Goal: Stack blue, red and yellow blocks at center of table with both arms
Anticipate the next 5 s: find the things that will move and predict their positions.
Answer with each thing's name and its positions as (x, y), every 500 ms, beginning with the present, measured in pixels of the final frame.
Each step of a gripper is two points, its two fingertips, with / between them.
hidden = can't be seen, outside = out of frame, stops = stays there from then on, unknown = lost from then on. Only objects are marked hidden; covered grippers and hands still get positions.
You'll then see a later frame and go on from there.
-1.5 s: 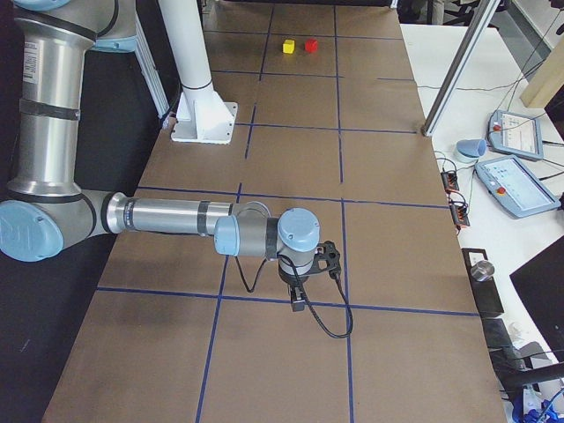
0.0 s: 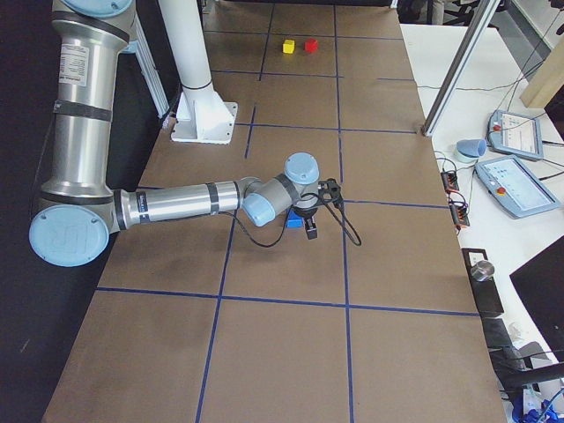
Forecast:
blue block: (293, 219) (293, 219) (293, 219) (299, 202) (305, 183) (311, 164) (311, 151) (311, 138) (310, 125) stops
robot's right gripper: (304, 211)/(311, 235) (304, 199)/(306, 220) (297, 204)/(298, 225) (290, 210)/(292, 229) (293, 209)/(295, 220) (307, 170)/(308, 180) (313, 129)/(313, 137) (311, 118)/(310, 126) (310, 120)/(309, 128) (318, 106)/(316, 120) (341, 114)/(342, 129)

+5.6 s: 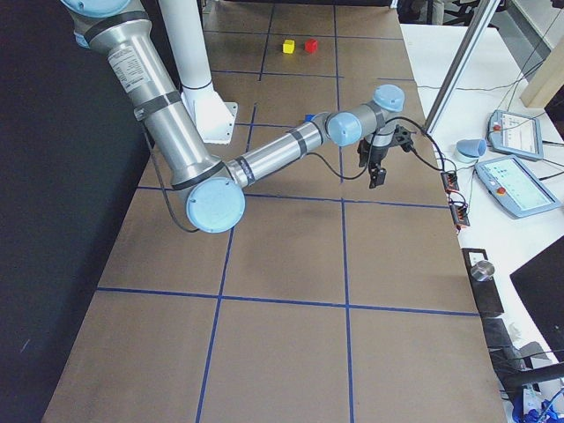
red block: (311, 46) (311, 46) (311, 46) (311, 46) (311, 46) (311, 46) (311, 46) (312, 47) (316, 53) (321, 60) (322, 73)
robot's left gripper: outside/(308, 4) outside/(316, 2) (323, 3)/(316, 10) (317, 21)/(310, 26) (310, 32)/(303, 38) (310, 36)/(303, 42) (313, 41)/(307, 48) (311, 47)/(305, 53) (312, 52)/(308, 56) (323, 55)/(319, 59) (325, 76)/(324, 80)
robot's right gripper: (361, 167)/(370, 187) (329, 224)/(340, 249) (286, 256)/(292, 286) (282, 258)/(287, 288) stops

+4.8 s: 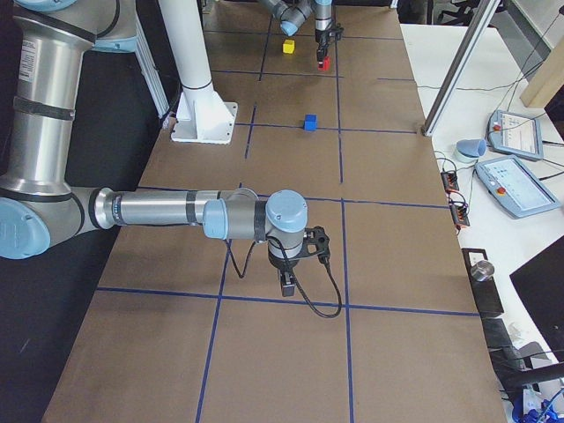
red block: (323, 63) (321, 84) (315, 100) (306, 113) stops
robot's left gripper: (325, 66)/(322, 70) (324, 87)/(323, 92) (311, 104)/(311, 110) (309, 113)/(309, 120) (312, 112)/(312, 119) (313, 112)/(312, 119) (312, 112)/(312, 120) (320, 102)/(319, 114) (327, 71)/(323, 79) (315, 43)/(308, 50) (299, 35)/(293, 42)

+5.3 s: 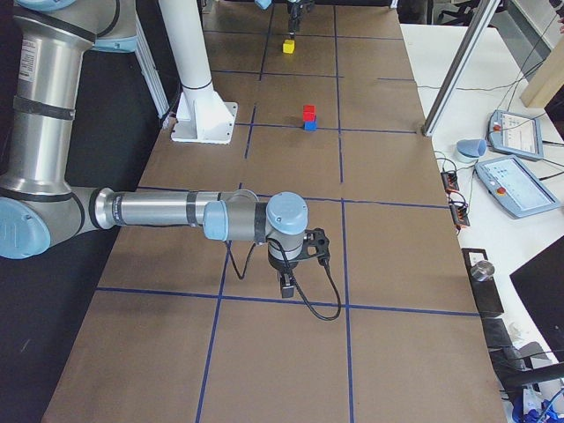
yellow block: (288, 47) (288, 47) (288, 47) (288, 47) (289, 48) (298, 52) (307, 60) (309, 80) (310, 89) (310, 95) (311, 102)
robot's left gripper: (297, 36)/(293, 43) (296, 38)/(293, 44) (292, 43)/(289, 50) (288, 47)/(285, 54) (287, 52)/(284, 57) (292, 55)/(290, 59) (306, 62)/(304, 66) (308, 80)/(306, 86) (310, 95)/(308, 102) (311, 101)/(310, 109) (311, 103)/(310, 110)

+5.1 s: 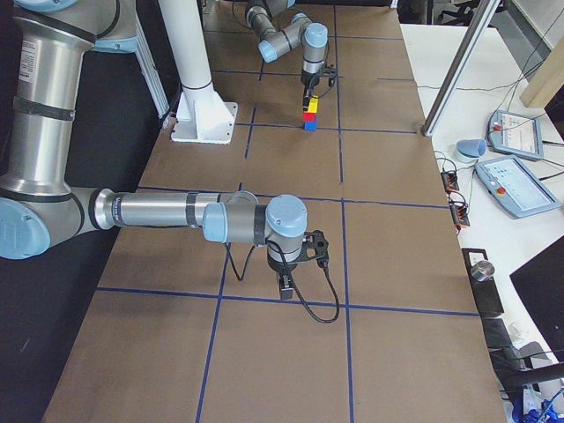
robot's left gripper: (311, 103)/(310, 110) (311, 103)/(310, 110) (312, 100)/(310, 110) (318, 88)/(316, 99) (324, 63)/(320, 72) (331, 27)/(325, 34) (321, 3)/(315, 8) outside/(308, 5) stops

